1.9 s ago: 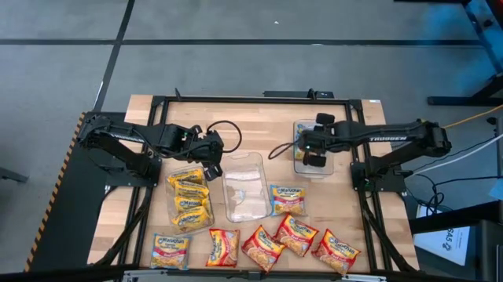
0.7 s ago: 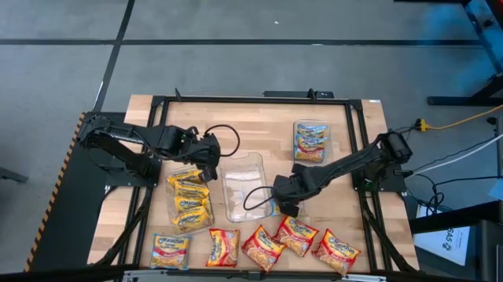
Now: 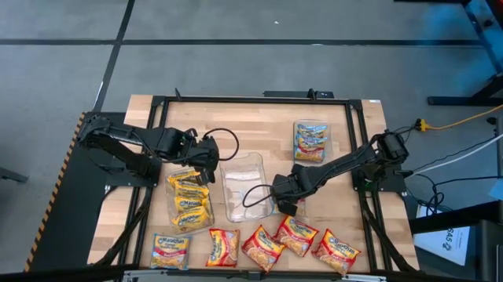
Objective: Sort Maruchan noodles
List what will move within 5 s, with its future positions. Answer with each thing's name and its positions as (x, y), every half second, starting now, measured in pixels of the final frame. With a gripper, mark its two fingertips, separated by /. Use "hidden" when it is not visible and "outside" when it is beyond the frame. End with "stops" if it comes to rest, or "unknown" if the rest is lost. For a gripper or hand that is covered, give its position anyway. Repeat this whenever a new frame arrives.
robot's right gripper: (288, 195)/(290, 189) (286, 190)/(286, 190) (293, 193)/(294, 190) (287, 196)/(291, 188) (285, 196)/(288, 190) (282, 194)/(282, 194) (284, 204)/(284, 203) (289, 212)/(292, 203) (291, 209)/(294, 203) (290, 209)/(290, 209) (294, 207)/(294, 207)

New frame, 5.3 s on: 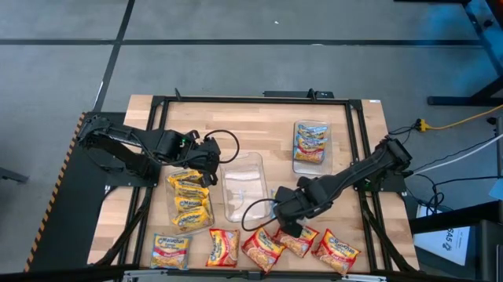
blue Maruchan noodle packet: (288, 201) (296, 171) (311, 148) (313, 147) (311, 152) (312, 154) (312, 157) (312, 158) stops
robot's left gripper: (212, 158)/(213, 162) (212, 158)/(214, 162) (213, 158)/(214, 162) (213, 158)/(214, 162) (213, 158)/(214, 162) (213, 158)/(215, 162) (213, 158)/(215, 162) (213, 158)/(215, 162) (213, 158)/(215, 162) (184, 183)/(185, 187) (161, 230)/(162, 234)
robot's right gripper: (292, 210)/(292, 210) (302, 176)/(302, 176) (325, 153)/(325, 153) (318, 149)/(318, 149) (310, 159)/(311, 156) (311, 164)/(316, 158) (311, 172)/(316, 165) (309, 170)/(314, 164) (320, 191)/(324, 184) (342, 227)/(342, 217) (322, 238)/(325, 227)

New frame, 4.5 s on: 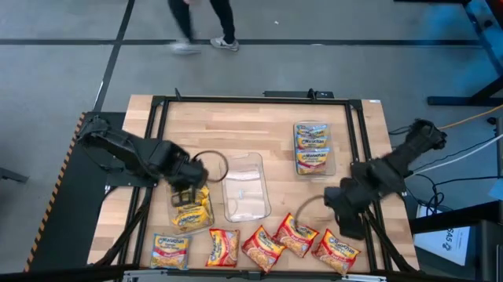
blue Maruchan noodle packet: (170, 251) (170, 251) (170, 251) (170, 251) (168, 251) (166, 251) (161, 248) (155, 240) (209, 214) (248, 168) (271, 172)
robot's left gripper: (184, 183)/(185, 187) (161, 230)/(162, 234) (162, 254)/(163, 258) (166, 255)/(167, 259) (167, 254)/(169, 257) (165, 256)/(165, 256) (153, 252)/(153, 252) (142, 252)/(142, 252) (201, 217)/(201, 217) (246, 170)/(246, 170) (269, 170)/(269, 170)
robot's right gripper: (342, 227)/(342, 217) (322, 238)/(325, 227) (313, 241)/(317, 231) (312, 243)/(316, 233) (312, 248)/(315, 237) (314, 249)/(317, 239) (317, 252)/(320, 241) (317, 252)/(320, 241) (312, 248)/(316, 238) (300, 228)/(305, 218) (317, 179)/(324, 168)

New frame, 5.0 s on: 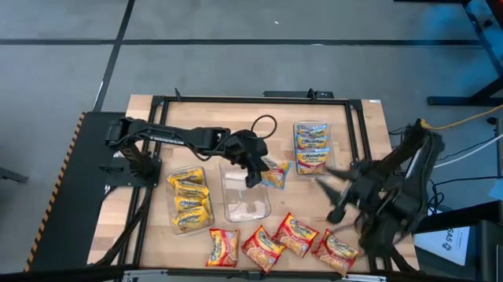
blue Maruchan noodle packet: (271, 172) (292, 159) (312, 146) (315, 150) (318, 154) (316, 157) (314, 158) (313, 156) (313, 154) stops
robot's left gripper: (269, 170)/(269, 170) (300, 151)/(300, 151) (311, 146)/(311, 146) (314, 146)/(314, 146) (317, 150)/(317, 150) (319, 153)/(319, 153) (314, 157)/(314, 157) (311, 153)/(311, 153) (293, 141)/(294, 144) (240, 127)/(241, 130) (220, 128)/(222, 131)
robot's right gripper: (317, 179)/(324, 168) (345, 138)/(350, 129) (348, 143)/(351, 140) (339, 150)/(339, 150) (336, 151)/(337, 151) (324, 153)/(325, 153) (316, 150)/(317, 150) (318, 147)/(318, 147) (320, 143)/(320, 143) (310, 150)/(310, 150) (304, 146)/(305, 146)

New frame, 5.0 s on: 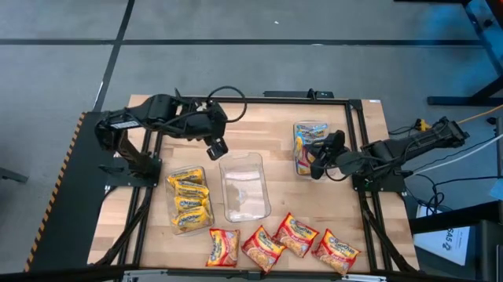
blue Maruchan noodle packet: (311, 153) (309, 157) (306, 160) (304, 160) (302, 161) (302, 164) (303, 165) (306, 164) (308, 165) stops
robot's right gripper: (304, 146)/(305, 146) (303, 150)/(303, 150) (308, 153)/(308, 153) (308, 147)/(308, 147) (306, 151)/(306, 151) (309, 155)/(309, 155) (312, 164)/(313, 163) (317, 169)/(322, 163) (321, 173)/(326, 168) (308, 176)/(314, 170) (305, 184)/(310, 179)

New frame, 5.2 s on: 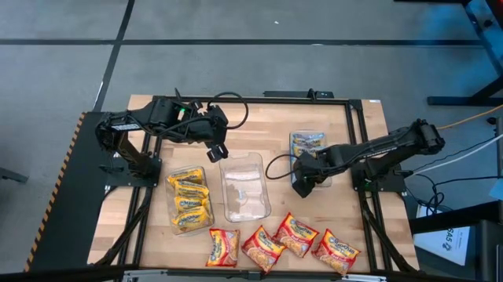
blue Maruchan noodle packet: (307, 157) (303, 158) (301, 158) (298, 157) (296, 156) (296, 156) (296, 156) (297, 156) (299, 155) (303, 155) (307, 155)
blue Maruchan noodle packet: (307, 149) (301, 150) (296, 149) (292, 148) (289, 147) (289, 147) (289, 147) (289, 147) (293, 146) (301, 143) (305, 143)
blue Maruchan noodle packet: (307, 141) (299, 144) (294, 143) (289, 142) (284, 141) (284, 141) (284, 141) (285, 140) (285, 139) hidden hidden
clear plastic bin: (310, 159) (306, 162) (304, 161) (301, 159) (299, 157) (299, 157) (299, 157) (299, 157) (300, 155) (305, 152) (309, 151)
robot's right gripper: (303, 183)/(309, 178) (304, 190)/(310, 186) (304, 183)/(310, 178) (305, 174)/(310, 169) (298, 167)/(304, 161) (301, 175)/(307, 170) (301, 170)/(306, 163) (280, 176)/(284, 170) (272, 162)/(276, 156) (279, 150)/(284, 145) (263, 152)/(267, 147)

